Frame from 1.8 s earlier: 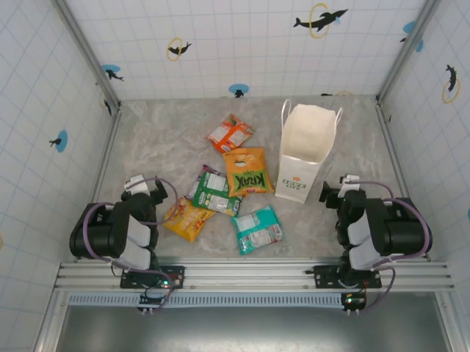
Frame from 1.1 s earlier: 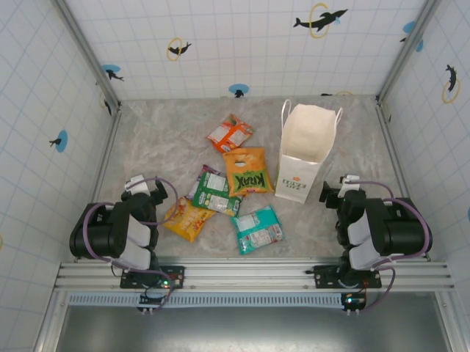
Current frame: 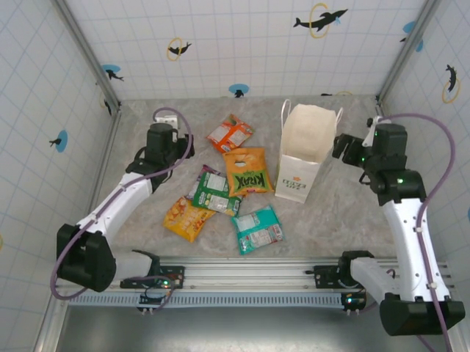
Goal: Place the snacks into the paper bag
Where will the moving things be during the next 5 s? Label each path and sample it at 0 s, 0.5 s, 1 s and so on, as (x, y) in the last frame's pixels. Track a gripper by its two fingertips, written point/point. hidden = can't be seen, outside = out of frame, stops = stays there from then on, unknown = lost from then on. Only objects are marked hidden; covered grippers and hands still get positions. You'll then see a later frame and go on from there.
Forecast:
robot's left gripper: (173, 138)/(192, 137) (184, 144)/(202, 141) (185, 150)/(202, 147) (184, 159)/(201, 156) (183, 157)/(200, 155) (194, 160)/(209, 158) (204, 161)/(217, 158) (212, 168)/(223, 164) (216, 168)/(226, 164) (220, 171)/(229, 167) (227, 171)/(235, 166)
robot's right gripper: (336, 140)/(364, 148) (313, 126)/(336, 129) (274, 141)/(294, 142) (274, 139)/(284, 139) (287, 147)/(287, 146) (293, 149)/(293, 149) (296, 155)/(296, 155) (289, 160)/(301, 158) (288, 163)/(302, 162) (289, 152)/(306, 150) (296, 147)/(313, 144)

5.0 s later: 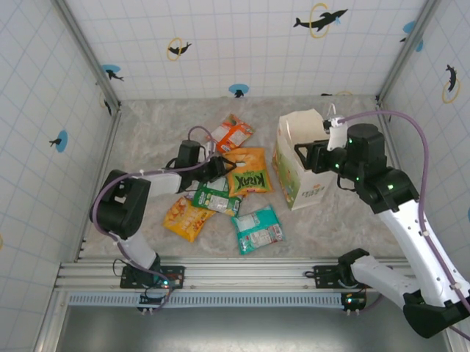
large orange Krax snack bag: (248, 172) (245, 163) (242, 154) (239, 146) (239, 144) (240, 142) (243, 142) (247, 141) (256, 135) (267, 123) (294, 107)
robot's left gripper: (228, 171)/(236, 166) (239, 169)/(243, 167) (238, 160)/(239, 159) (232, 144)/(232, 144) (227, 141)/(227, 141) (228, 140)/(228, 140) (231, 139)/(231, 139) (231, 134)/(232, 136) (229, 123)/(233, 131) (216, 115)/(228, 121) (205, 117)/(221, 119)
robot's right gripper: (296, 147)/(313, 144) (299, 149)/(315, 145) (302, 149)/(319, 144) (296, 149)/(310, 141) (278, 153)/(289, 139) (259, 157)/(267, 140) (254, 156)/(257, 144) (258, 149)/(260, 145) (267, 145)/(268, 141) (275, 135)/(278, 132) (294, 121)/(297, 119)

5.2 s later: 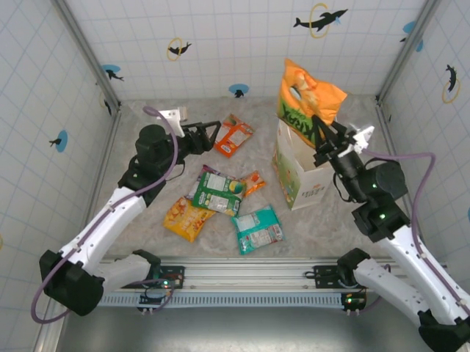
large orange Krax snack bag: (308, 101) (330, 112) (329, 103) (326, 104) (322, 111) (317, 124) (306, 153) stops
robot's left gripper: (203, 124)/(219, 123) (206, 136)/(223, 133) (207, 136)/(223, 133) (207, 136)/(223, 133) (207, 141)/(222, 138) (203, 154)/(218, 148) (193, 169)/(206, 161) (193, 190)/(203, 181) (212, 215)/(222, 211) (226, 234)/(236, 232) (235, 233)/(241, 231)
robot's right gripper: (314, 116)/(319, 114) (334, 123)/(336, 123) (330, 119)/(331, 119) (341, 105)/(341, 105) (330, 116)/(330, 116) (322, 125)/(326, 125) (316, 132)/(327, 131) (307, 149)/(318, 145) (305, 162)/(315, 160) (306, 167)/(315, 165) (306, 169)/(316, 167)

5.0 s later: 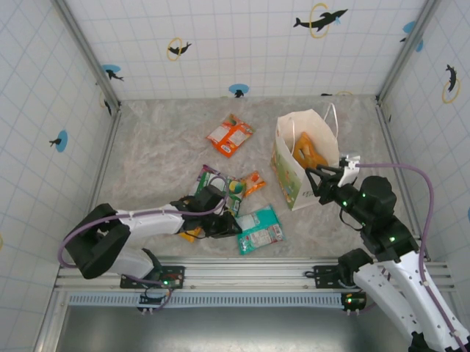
teal snack pouch: (258, 230) (258, 230) (256, 220) (240, 196) (236, 179) (237, 185) (242, 176) (242, 172) (244, 166) (251, 155) (283, 106)
robot's left gripper: (235, 233)/(241, 231) (237, 232)/(237, 232) (235, 220)/(235, 220) (235, 193)/(235, 193) (228, 176)/(228, 176) (225, 167)/(225, 167) (227, 162)/(227, 162) (230, 161)/(230, 161) (229, 157)/(229, 157) (209, 140)/(230, 157) (192, 151)/(218, 155)
robot's right gripper: (306, 169)/(316, 167) (308, 171)/(318, 168) (309, 169)/(319, 166) (308, 159)/(317, 154) (295, 163)/(304, 154) (275, 173)/(282, 162) (251, 183)/(260, 167) (242, 175)/(251, 163) (245, 172)/(248, 168) (257, 163)/(259, 161) (283, 114)/(287, 112)

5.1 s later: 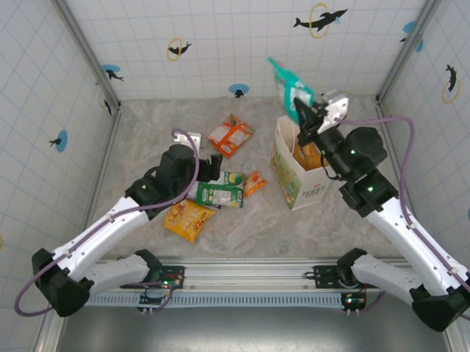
teal snack pouch: (292, 91) (321, 96) (304, 152) (304, 155) (304, 158) stops
green snack pouch: (220, 189) (220, 189) (220, 189) (220, 189) (220, 189) (220, 189) (222, 189) (229, 191) (237, 195) (239, 194) (233, 182)
small orange snack packet: (252, 183) (252, 183) (252, 183) (252, 183) (252, 183) (252, 183) (253, 183) (257, 183) (262, 183) stops
robot's left gripper: (195, 153)/(221, 156) (207, 157)/(230, 160) (203, 162)/(224, 163) (185, 168)/(201, 163) (187, 182)/(199, 176) (194, 177)/(205, 173) (204, 178)/(212, 175) (213, 180)/(218, 178) (221, 183)/(227, 181) (226, 184)/(226, 184) (225, 168)/(225, 168)
robot's right gripper: (296, 100)/(299, 98) (323, 101)/(326, 100) (312, 120)/(323, 120) (300, 135)/(309, 131) (293, 160)/(300, 157) (293, 162)/(301, 157) (295, 164)/(302, 160) (295, 164)/(303, 160) (297, 163)/(305, 159) (299, 162)/(307, 159) (302, 159)/(310, 154)

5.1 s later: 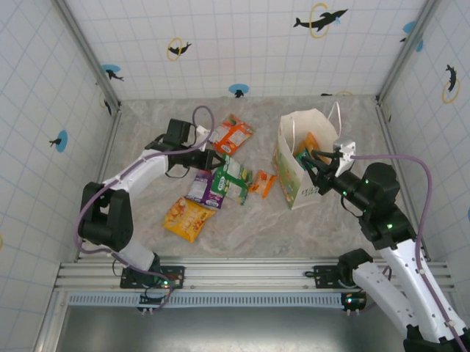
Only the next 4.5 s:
green snack pouch: (231, 180) (220, 165) (224, 166) (229, 167) (231, 168) (230, 169) (228, 169) (234, 166) (254, 151) (293, 107)
robot's left gripper: (224, 163)/(224, 163) (220, 155)/(220, 155) (219, 152)/(219, 152) (220, 151)/(220, 151) (222, 154)/(222, 154) (223, 155)/(223, 155) (222, 153)/(222, 153) (216, 140)/(223, 157) (197, 134)/(217, 145) (199, 145)/(220, 148)
robot's right gripper: (302, 158)/(311, 153) (295, 160)/(303, 153) (284, 167)/(290, 156) (259, 180)/(264, 166) (245, 174)/(252, 160) (236, 176)/(241, 163) (234, 173)/(236, 167) (239, 171)/(240, 167) (260, 157)/(263, 154) (300, 106)/(304, 103)

